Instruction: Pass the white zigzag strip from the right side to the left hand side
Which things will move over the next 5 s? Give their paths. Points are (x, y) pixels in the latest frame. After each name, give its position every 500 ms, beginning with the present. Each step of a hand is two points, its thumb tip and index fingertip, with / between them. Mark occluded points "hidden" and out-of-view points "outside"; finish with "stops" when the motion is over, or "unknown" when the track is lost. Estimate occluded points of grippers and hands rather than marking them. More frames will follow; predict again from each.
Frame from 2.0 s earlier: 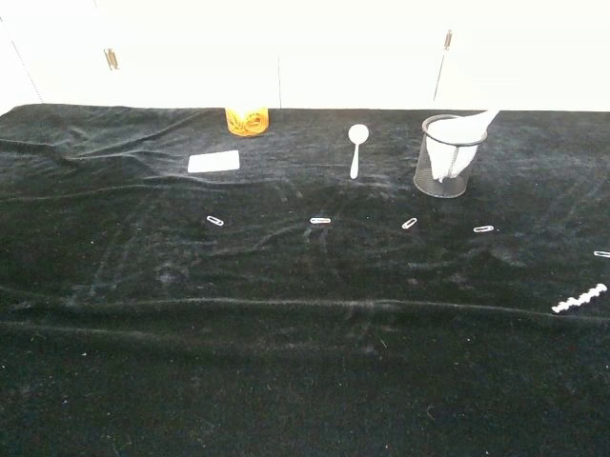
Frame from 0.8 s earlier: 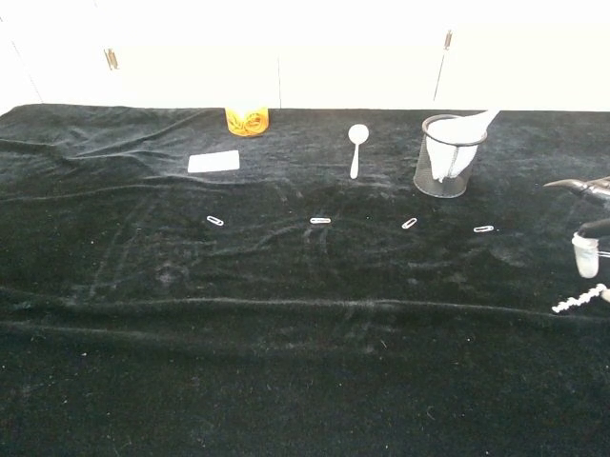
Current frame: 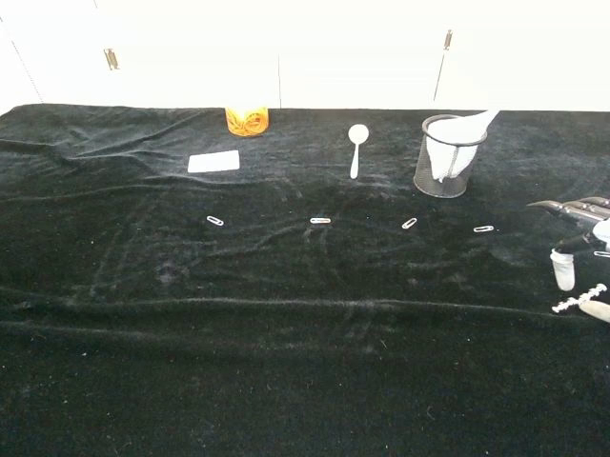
white zigzag strip: (579, 299) (579, 298) (581, 297) (582, 278) (555, 234) (498, 218) (467, 218) (461, 214) (373, 212) (318, 217) (309, 220)
black mesh pen cup: (448, 157) (448, 157) (448, 157) (448, 157) (448, 157) (443, 154) (435, 149) stops
white cloth: (457, 142) (457, 142) (457, 142) (457, 142) (457, 142) (451, 139) (442, 135) stops
silver paper clip: (483, 228) (483, 228) (483, 228) (483, 228) (483, 228) (483, 228) hidden hidden hidden (337, 218) (328, 220)
right robot hand: (580, 305)/(567, 288) (574, 308)/(559, 293) (569, 308)/(562, 296) (566, 288)/(564, 277) (537, 244)/(538, 233) (481, 226)/(482, 215) (449, 226)/(450, 216) (442, 222)/(443, 211) (356, 223)/(357, 211) (305, 225)/(304, 216) (295, 229)/(294, 220)

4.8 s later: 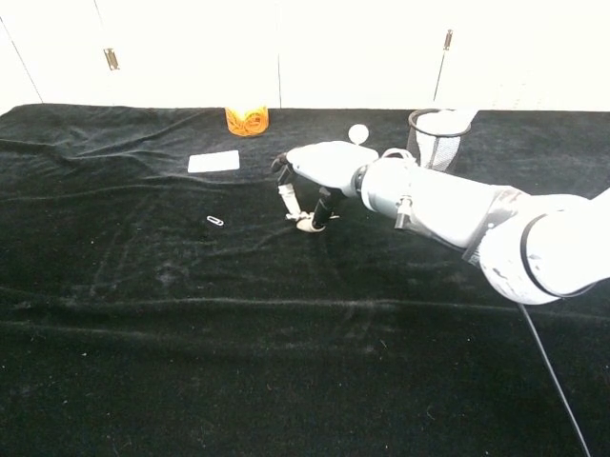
white zigzag strip: (312, 216) (306, 227) (296, 247) (289, 264) stops
silver paper clip: (330, 216) (325, 225) hidden hidden (318, 256) stops
right robot hand: (297, 225)/(296, 215) (293, 236)/(290, 227) (287, 259)/(262, 237) (292, 269)/(245, 228) (328, 232)/(266, 161) outside outside outside outside outside outside
left robot hand: outside outside outside outside outside outside (78, 263)/(82, 213) (231, 264)/(230, 236) (278, 266)/(278, 247) (283, 268)/(282, 252) (281, 269)/(280, 258)

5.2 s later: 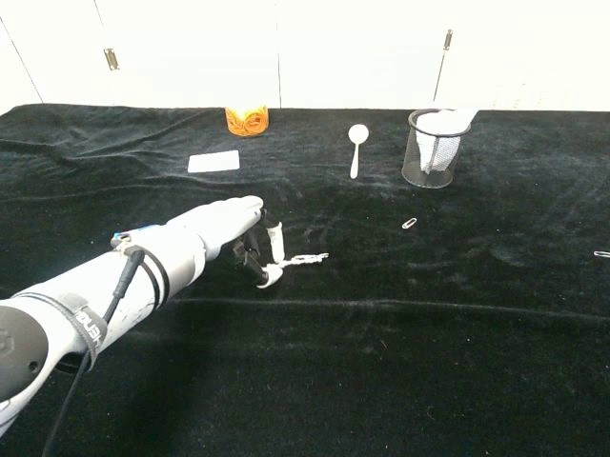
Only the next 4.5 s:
white zigzag strip: (289, 264) (289, 262) (282, 257) (266, 230) (221, 205) (214, 212) (210, 216) (209, 210) (149, 202) (126, 228)
silver paper clip: (318, 256) (317, 257) (311, 251) (295, 224) (246, 200) (239, 207) (235, 212) (233, 205) (181, 193) (160, 228)
silver paper clip: (303, 258) (302, 257) (296, 252) (279, 225) (232, 200) (225, 208) (222, 213) (221, 206) (166, 196) (143, 227)
silver paper clip: hidden hidden hidden hidden (215, 221) (215, 221) (216, 219) (216, 212) (162, 204) (139, 232)
left robot hand: (280, 269)/(279, 261) (279, 268)/(275, 263) (273, 263)/(269, 257) (257, 238)/(253, 230) (212, 211)/(208, 205) (205, 218)/(201, 213) (202, 222)/(199, 217) (201, 216)/(196, 210) (142, 210)/(137, 203) (106, 225)/(107, 191)

